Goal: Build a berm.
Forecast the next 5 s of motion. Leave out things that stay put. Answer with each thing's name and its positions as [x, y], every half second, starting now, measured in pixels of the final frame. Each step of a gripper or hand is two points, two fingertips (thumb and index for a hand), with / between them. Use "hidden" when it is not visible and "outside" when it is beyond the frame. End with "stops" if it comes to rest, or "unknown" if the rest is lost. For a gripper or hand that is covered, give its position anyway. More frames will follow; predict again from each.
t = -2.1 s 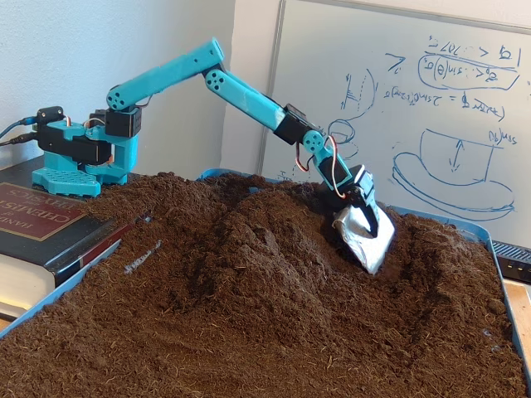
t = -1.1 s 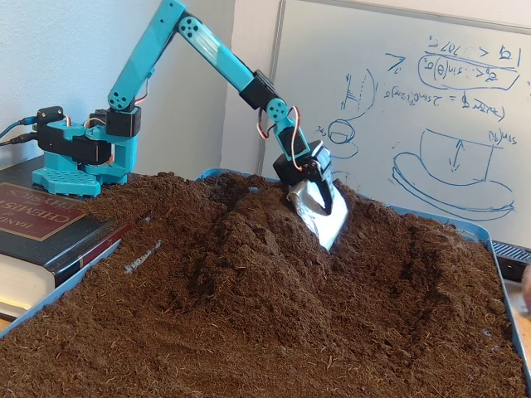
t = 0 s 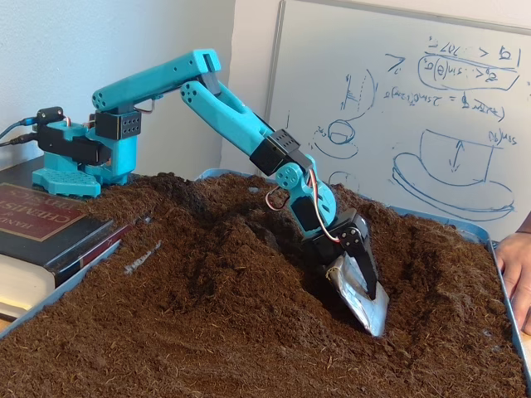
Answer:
silver metal scoop: [359, 293] [318, 265] [322, 235] [359, 251] [334, 293] [298, 251] [263, 192] [226, 153] [207, 188] [200, 217] [216, 220]
black robot gripper: [373, 298]/[363, 298] [331, 272]/[322, 272] [334, 240]/[326, 241] [371, 256]/[363, 256] [346, 301]/[338, 298] [308, 257]/[300, 255] [270, 200]/[263, 197] [231, 162]/[224, 158] [216, 196]/[207, 193] [213, 224]/[201, 222] [231, 229]/[217, 226]

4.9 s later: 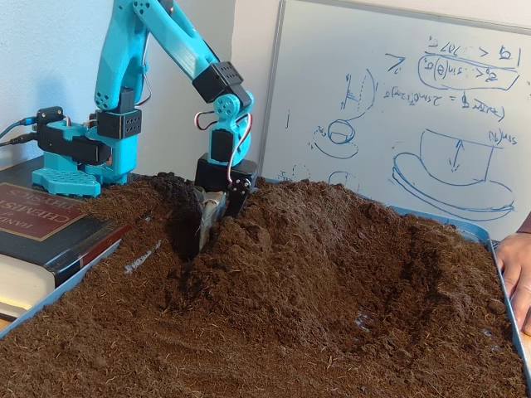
silver metal scoop: [212, 221] [235, 217] [235, 209] [206, 197] [238, 193] [261, 194] [247, 192] [226, 189] [173, 204] [158, 237] [207, 247]
brown soil mound: [265, 255] [277, 256] [283, 257] [283, 257] [285, 257] [289, 256] [290, 256] [291, 256] [291, 256] stops
black robot gripper: [227, 230]/[212, 226] [248, 228]/[235, 225] [246, 221]/[235, 217] [214, 204]/[205, 202] [249, 203]/[237, 200] [273, 204]/[261, 202] [259, 201]/[247, 199] [235, 196]/[225, 194] [180, 211]/[172, 207] [165, 245]/[157, 240] [226, 256]/[210, 253]

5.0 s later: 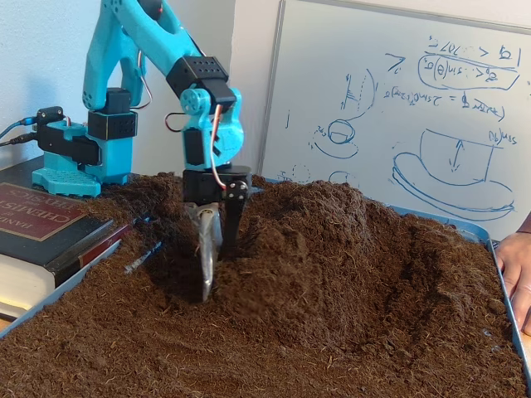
silver metal scoop: [207, 247] [213, 234] [219, 222] [227, 214] [240, 225] [249, 231] [258, 224] [274, 207] [289, 189] [319, 174] [372, 168]
brown soil mound: [295, 256] [297, 257] [300, 258] [301, 259] [303, 259] [304, 259] [306, 259] [308, 260] stops
black robot gripper: [226, 256]/[210, 253] [228, 243]/[215, 240] [231, 231]/[220, 227] [236, 222]/[227, 219] [252, 228]/[240, 227] [264, 232]/[250, 232] [273, 226]/[259, 226] [285, 211]/[274, 210] [298, 196]/[288, 194] [330, 180]/[320, 179] [386, 171]/[376, 174]

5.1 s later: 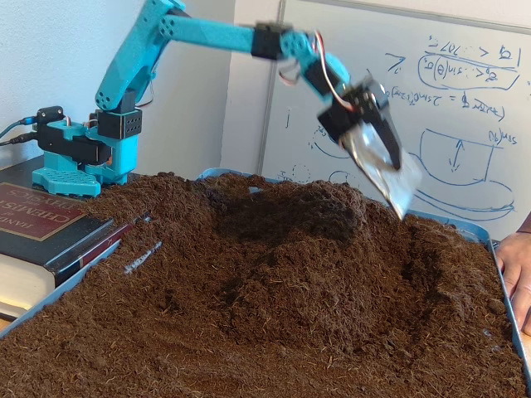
silver metal scoop: [382, 167] [381, 259] [376, 273] [387, 244] [401, 207] [415, 170] [417, 237] [362, 250] [353, 243] [365, 229] [371, 244]
black robot gripper: [397, 169]/[387, 172] [392, 259]/[384, 261] [387, 272]/[379, 275] [399, 243]/[390, 246] [414, 206]/[405, 210] [429, 168]/[420, 173] [428, 232]/[419, 236] [370, 253]/[362, 253] [362, 250]/[353, 248] [375, 235]/[366, 234] [382, 248]/[374, 248]
human hand: [499, 274]/[507, 299] [499, 274]/[507, 299] [499, 274]/[507, 299] [499, 274]/[507, 299] [499, 274]/[507, 299] [499, 274]/[507, 299] [499, 274]/[507, 299] [498, 273]/[506, 298] [499, 273]/[507, 299] [506, 240]/[492, 250] [513, 207]/[476, 200]

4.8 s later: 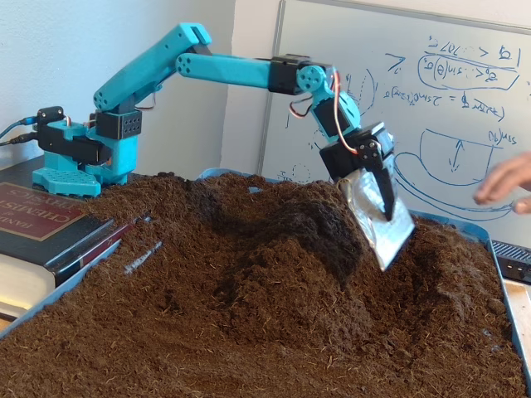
silver metal scoop: [377, 216] [360, 287] [319, 306] [299, 293] [304, 254] [336, 198] [339, 120] [209, 156] [154, 213] [166, 232] [183, 240]
black robot gripper: [389, 220]/[380, 221] [373, 291]/[364, 289] [332, 315]/[323, 312] [312, 302]/[301, 298] [311, 265]/[304, 260] [344, 209]/[337, 204] [348, 132]/[342, 130] [216, 167]/[208, 164] [162, 218]/[153, 216] [174, 238]/[165, 235] [192, 249]/[183, 245]

